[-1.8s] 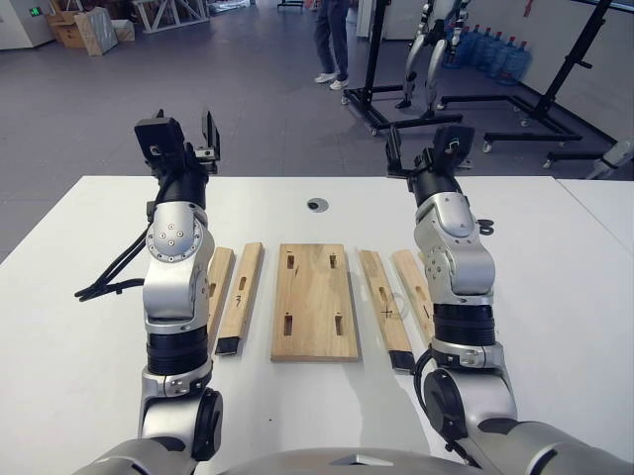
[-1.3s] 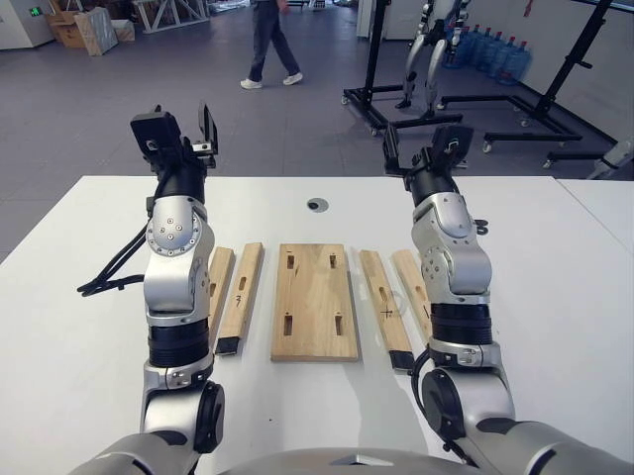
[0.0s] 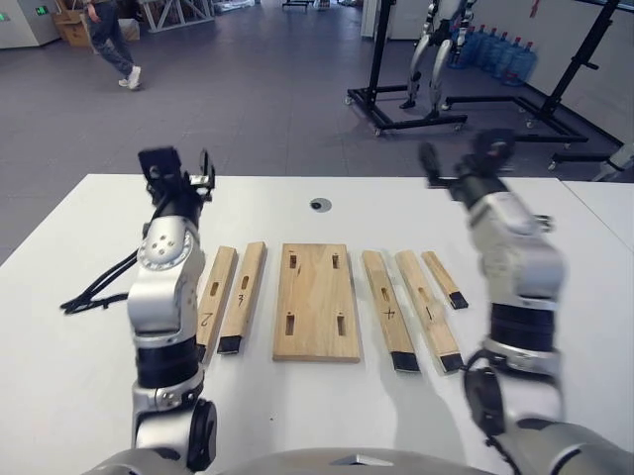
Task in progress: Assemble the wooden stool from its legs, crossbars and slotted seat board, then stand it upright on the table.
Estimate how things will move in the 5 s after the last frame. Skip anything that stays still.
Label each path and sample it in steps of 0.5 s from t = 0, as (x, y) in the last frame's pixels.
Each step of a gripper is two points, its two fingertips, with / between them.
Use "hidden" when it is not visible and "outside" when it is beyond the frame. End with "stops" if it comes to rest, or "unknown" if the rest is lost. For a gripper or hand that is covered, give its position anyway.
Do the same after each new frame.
short wooden crossbar: (445, 279) (441, 279) (439, 279) (439, 279) (434, 248) (383, 137) (305, 163) (292, 175) (261, 191) (217, 208) (182, 226)
left gripper: (166, 150)/(205, 148) (142, 194)/(178, 191) (132, 209)/(167, 206) (131, 206)/(167, 203) (146, 191)/(177, 188) (233, 141)/(248, 139) (294, 156)/(307, 154) (295, 154)/(305, 151) (264, 165)/(274, 161) (213, 185)/(224, 180) (173, 204)/(185, 199)
right gripper: (424, 143)/(474, 140) (428, 233)/(470, 225) (427, 275)/(462, 266) (428, 284)/(453, 275) (431, 256)/(446, 249) (380, 155)/(399, 148) (307, 182)/(323, 172) (296, 195)/(310, 184) (304, 212)/(320, 198) (326, 231)/(345, 213) (342, 247)/(364, 225)

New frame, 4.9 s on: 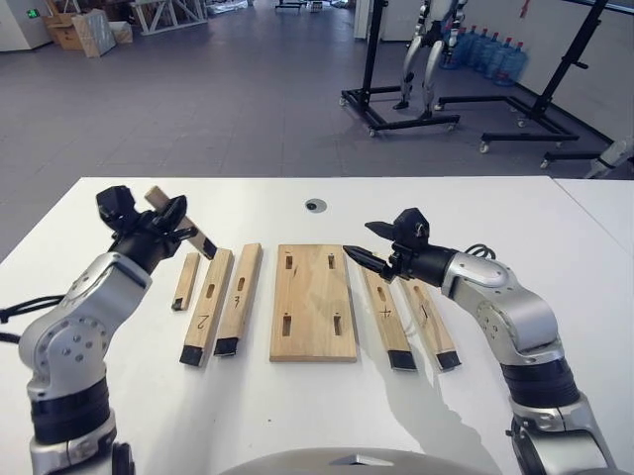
short wooden crossbar: (181, 223) (185, 238) (190, 254) (193, 264) (194, 265) (194, 263) (195, 263) (191, 269) (182, 276) (186, 273) (190, 272)
left gripper: (172, 201)/(184, 196) (178, 217)/(189, 213) (183, 234)/(193, 229) (187, 244)/(197, 240) (189, 244)/(198, 241) (188, 242)/(199, 239) (188, 243)/(199, 240) (188, 258)/(199, 255) (185, 279)/(197, 277) (175, 271)/(202, 267) (140, 120)/(176, 119)
right gripper: (343, 246)/(365, 225) (338, 249)/(361, 228) (333, 251)/(357, 231) (329, 253)/(354, 234) (328, 254)/(352, 235) (326, 255)/(349, 236) stops

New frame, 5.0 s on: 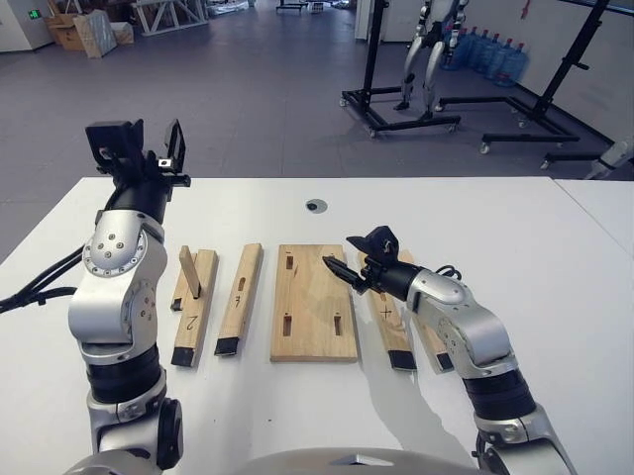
short wooden crossbar: (190, 272) (190, 272) (190, 271) (190, 269) (190, 268) (191, 268) (191, 268) (192, 268) (192, 268) (192, 268) (197, 214)
wooden leg marked 2: (195, 308) (195, 308) (195, 306) (195, 304) (195, 303) (196, 303) (195, 304) (196, 304) (196, 304) (196, 304) (212, 248)
left gripper: (140, 120)/(176, 119) (143, 133)/(178, 131) (134, 112)/(172, 111) (125, 91)/(165, 91) (138, 159)/(179, 157) (146, 203)/(186, 203) (163, 250)/(201, 252) (175, 315)/(208, 319) (183, 323)/(217, 326) (185, 317)/(213, 320) (200, 265)/(222, 268)
right gripper: (322, 257)/(346, 238) (322, 257)/(346, 238) (322, 253)/(346, 235) (322, 248)/(346, 232) (329, 248)/(355, 232) (340, 245)/(367, 231) (339, 244)/(365, 230) (337, 246)/(364, 233) (336, 246)/(362, 232) (335, 243)/(362, 230) (340, 237)/(366, 223)

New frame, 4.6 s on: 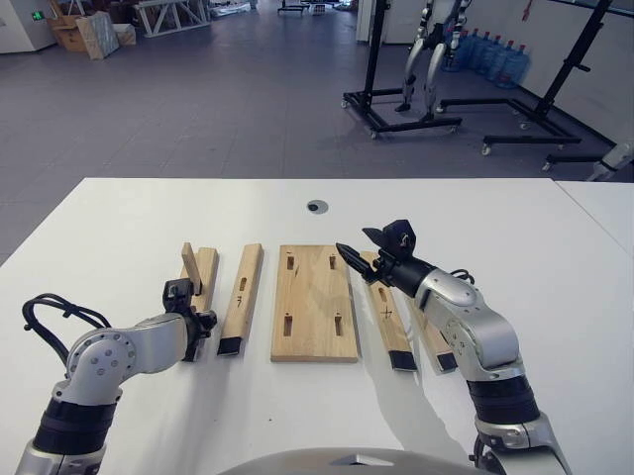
short wooden crossbar: (191, 268) (199, 200) (207, 148) (224, 164) (252, 180) (252, 190) (257, 193) (262, 196) (281, 186) (305, 172) (326, 173)
wooden leg marked 2: (196, 304) (216, 235) (241, 179) (283, 185) (311, 204) (311, 213) (317, 218) (322, 223) (339, 207) (360, 186) (373, 180)
left gripper: (186, 316)/(211, 318) (203, 252)/(225, 255) (228, 204)/(245, 207) (274, 220)/(284, 220) (297, 240)/(308, 240) (299, 249)/(310, 249) (303, 254)/(315, 254) (307, 258)/(319, 259) (298, 253)/(314, 255) (285, 246)/(307, 248) (274, 242)/(301, 244)
right gripper: (336, 243)/(362, 230) (341, 236)/(368, 222) (357, 205)/(374, 198) (387, 124)/(371, 142) (351, 147)/(341, 168) (338, 146)/(325, 172) (324, 154)/(314, 174) (310, 162)/(303, 175) (320, 159)/(319, 163) (337, 153)/(342, 148) (347, 160)/(358, 149)

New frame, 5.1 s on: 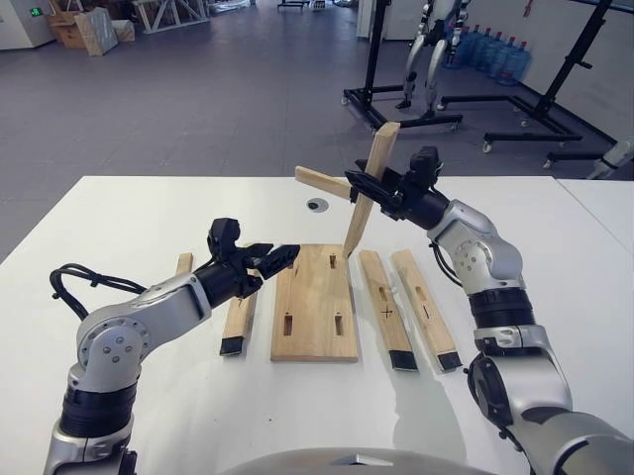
short wooden crossbar: (328, 184) (317, 188) (305, 206) (299, 215) (296, 220) (296, 222) (298, 224) (296, 227) (300, 226) (305, 222) (303, 218)
wooden leg marked 2: (371, 190) (367, 194) (353, 206) (346, 212) (342, 216) (343, 217) stops
slotted wooden seat board: (314, 302) (314, 302) (314, 302) (314, 302) (314, 302) (314, 302) (314, 302) (313, 303) (310, 307) (300, 307) (290, 303)
left gripper: (273, 244)/(300, 246) (276, 255)/(303, 258) (280, 264)/(308, 269) (282, 266)/(310, 272) (284, 268)/(312, 274) (285, 270)/(313, 276) (286, 270)/(314, 276) (287, 271)/(315, 277) (289, 272)/(317, 278) stops
right gripper: (345, 172)/(356, 161) (345, 179)/(349, 164) (329, 199)/(332, 180) (320, 209)/(323, 189) (316, 216)/(317, 195) (316, 218)/(318, 197) (318, 220)/(319, 199) (315, 223)/(316, 201) (320, 220)/(321, 201) (325, 217)/(329, 202) (321, 215)/(327, 204)

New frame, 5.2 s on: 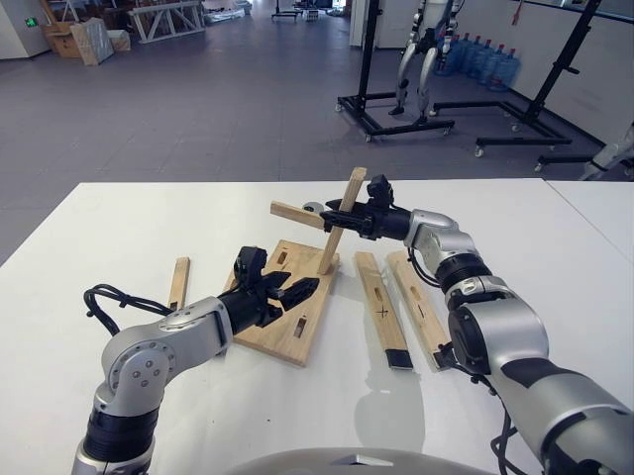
wooden leg marked 1: (421, 310) (423, 310) (425, 310) (427, 311) (426, 310) (431, 310) (446, 237) (441, 101) (340, 125) (331, 109) (296, 134)
left gripper: (291, 273)/(319, 280) (291, 274)/(319, 281) (235, 259)/(265, 259) (142, 234)/(175, 223) (130, 234)/(162, 221) (136, 234)/(167, 221) (147, 200)/(178, 188) (182, 128)/(209, 117) (275, 101)/(281, 76) (301, 120)/(308, 99) (309, 101)/(312, 75)
right gripper: (319, 214)/(325, 204) (320, 223)/(328, 213) (345, 246)/(364, 235) (386, 279)/(422, 265) (410, 295)/(448, 286) (417, 316)/(447, 309) (436, 248)/(457, 244) (436, 128)/(452, 125) (346, 161)/(363, 149) (334, 145)/(353, 137) (309, 177)/(327, 164)

